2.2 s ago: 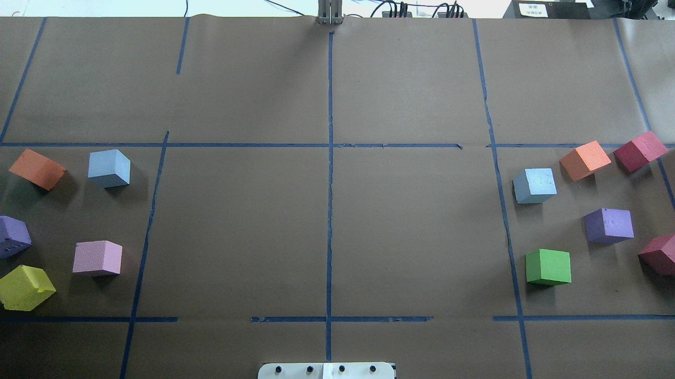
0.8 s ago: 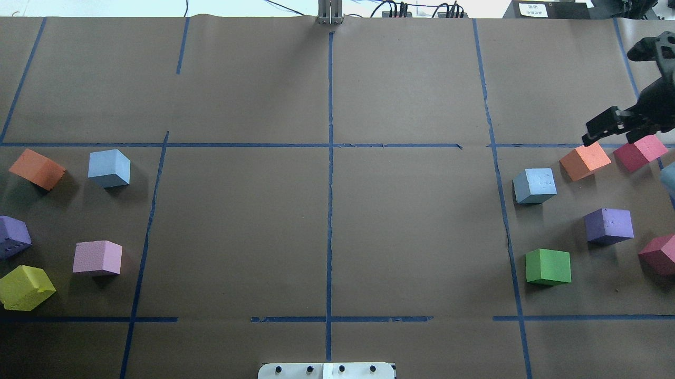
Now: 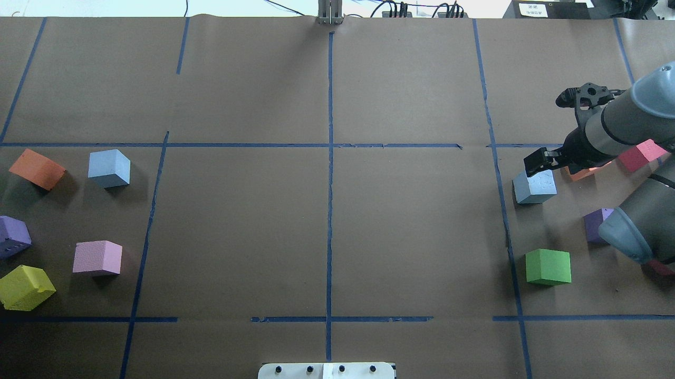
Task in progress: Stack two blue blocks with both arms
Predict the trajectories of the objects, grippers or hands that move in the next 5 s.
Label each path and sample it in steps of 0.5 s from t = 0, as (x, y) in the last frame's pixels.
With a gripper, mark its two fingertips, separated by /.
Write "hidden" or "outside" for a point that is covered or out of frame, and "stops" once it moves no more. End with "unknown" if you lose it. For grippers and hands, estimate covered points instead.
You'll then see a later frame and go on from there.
light blue block: (535, 185) (535, 185) (535, 185) (524, 180) (495, 171) (402, 167) (327, 167) (319, 173) stops
robot's right gripper: (527, 173)/(566, 170) (521, 182)/(557, 179) (516, 191)/(552, 187) (516, 195)/(542, 191) (478, 181)/(500, 180) (381, 173)/(405, 174) (313, 173)/(336, 176) (304, 180)/(332, 183) (304, 168)/(342, 171) (328, 133)/(369, 137) (436, 116)/(477, 113)

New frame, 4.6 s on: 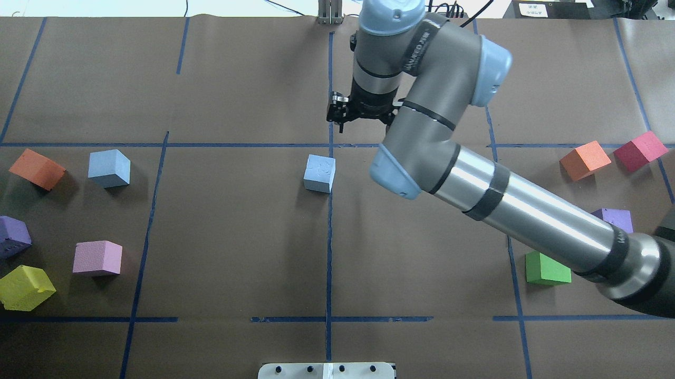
light blue block: (110, 168) (110, 168) (110, 168) (110, 168) (110, 168) (110, 168) (110, 168) (110, 168) (110, 168) (136, 151) (216, 136)
robot's left gripper: outside outside outside outside outside/(9, 155) (43, 156)/(83, 155) (78, 166)/(117, 164) (87, 169)/(125, 168) (97, 173)/(131, 172) (125, 158)/(148, 158) (211, 137)/(234, 139)
robot's right gripper: (343, 130)/(386, 133) (466, 113)/(506, 108) (617, 129)/(652, 114) outside outside stops

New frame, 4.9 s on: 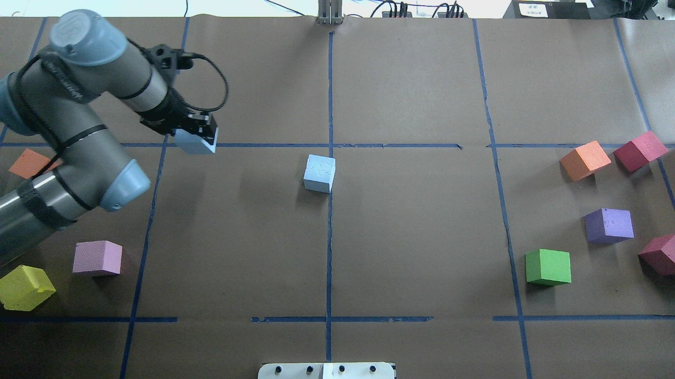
light blue block: (196, 136) (282, 138) (308, 151) (316, 158) stops
robot's left gripper: (188, 139)/(210, 141) (277, 138)/(301, 143) (306, 156)/(329, 162) (305, 160)/(328, 166) (298, 157)/(334, 167) (294, 144)/(334, 154) (225, 118)/(266, 129) (61, 96)/(99, 109) outside outside outside

